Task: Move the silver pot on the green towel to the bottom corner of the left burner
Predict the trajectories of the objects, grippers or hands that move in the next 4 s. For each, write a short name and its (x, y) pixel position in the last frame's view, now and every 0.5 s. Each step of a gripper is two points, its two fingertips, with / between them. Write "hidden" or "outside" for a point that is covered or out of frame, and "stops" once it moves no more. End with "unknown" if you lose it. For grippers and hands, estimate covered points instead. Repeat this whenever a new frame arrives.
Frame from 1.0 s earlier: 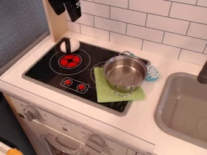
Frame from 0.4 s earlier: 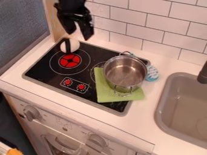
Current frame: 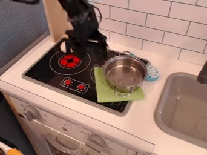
silver pot: (125, 73) (125, 73) (125, 74) (129, 76) (119, 70) (98, 54) (71, 54) (51, 61) (46, 65)
black robot gripper: (81, 57)/(101, 62) (95, 65)/(116, 70) (102, 70)/(119, 75) (107, 73)/(112, 75) (98, 66)/(102, 67) (77, 51)/(81, 53) (51, 51)/(54, 53) (33, 58)/(36, 59) (24, 62)/(35, 65)

